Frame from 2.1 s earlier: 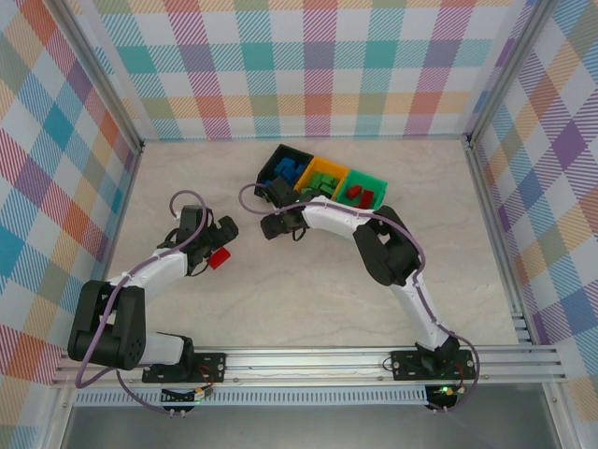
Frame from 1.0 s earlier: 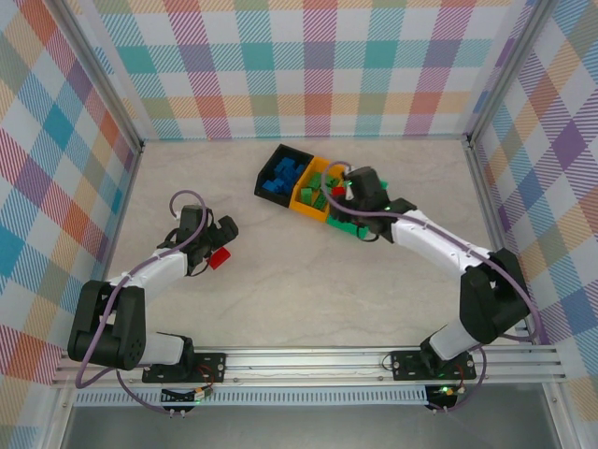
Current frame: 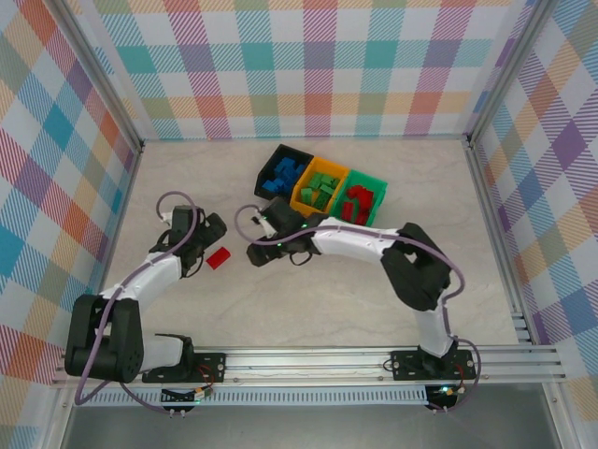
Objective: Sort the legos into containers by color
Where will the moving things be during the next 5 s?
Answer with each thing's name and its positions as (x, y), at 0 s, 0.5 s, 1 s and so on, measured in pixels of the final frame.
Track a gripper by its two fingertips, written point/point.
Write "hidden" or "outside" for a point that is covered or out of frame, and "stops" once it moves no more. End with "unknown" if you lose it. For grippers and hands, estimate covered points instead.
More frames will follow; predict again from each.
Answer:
red lego brick: (219, 258) (219, 258) (226, 260) (263, 269) (301, 279) (331, 286) stops
robot's left gripper: (188, 243)/(214, 224) (171, 259)/(192, 234) (164, 260)/(183, 233) (166, 261)/(185, 235) (174, 262)/(193, 236) (180, 258)/(199, 233) (185, 257)/(205, 233) stops
robot's right gripper: (254, 255)/(274, 245) (213, 256)/(233, 245) (210, 256)/(228, 246) (262, 279)/(279, 267) (322, 277)/(343, 269) (278, 207)/(299, 204) (272, 203)/(292, 198) (304, 228)/(325, 222) (298, 198)/(320, 192) (296, 209)/(318, 203) (294, 214)/(314, 207)

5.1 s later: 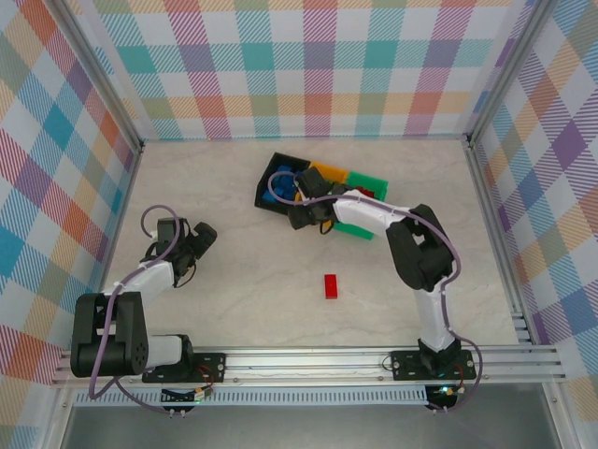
red lego brick: (331, 286) (331, 286) (331, 286) hidden hidden hidden (319, 255) hidden hidden (367, 211) (366, 212)
black bin with blue legos: (282, 183) (278, 225) stops
yellow bin with green legos: (321, 194) (320, 224) stops
green bin with red legos: (361, 205) (362, 221) stops
robot's left gripper: (188, 257)/(208, 234) (188, 257)/(208, 234) (188, 257)/(208, 234) (189, 257)/(209, 234) (189, 257)/(209, 234) (189, 258)/(209, 235) (189, 258)/(209, 235) (189, 257)/(209, 234) (189, 252)/(209, 230) (190, 241)/(212, 221) (187, 238)/(210, 219)
robot's right gripper: (296, 220)/(316, 213) (303, 251)/(323, 243) (311, 251)/(334, 244) (322, 294)/(344, 286) (322, 288)/(331, 285) (307, 286)/(316, 282) (330, 239)/(339, 236) (351, 208)/(372, 208) (365, 214)/(391, 213) (397, 207)/(434, 211) (406, 215)/(439, 220)

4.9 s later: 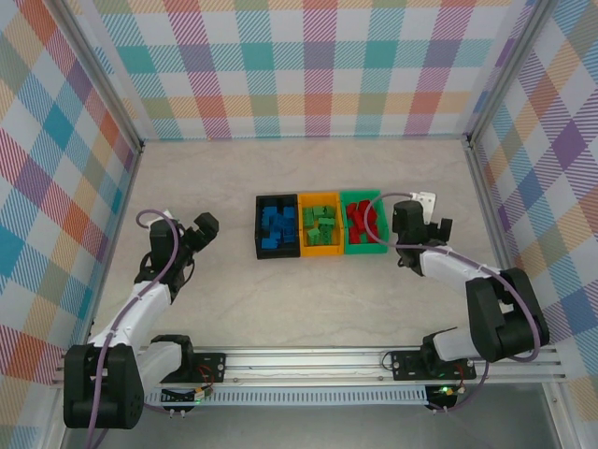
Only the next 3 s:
robot's left gripper: (188, 238)/(210, 219) (187, 237)/(209, 219) (185, 235)/(208, 217) (183, 238)/(206, 220) (165, 240)/(193, 222) (160, 241)/(190, 226) (191, 225)/(222, 223)
robot's right gripper: (408, 215)/(441, 220) (391, 217)/(424, 216) stops

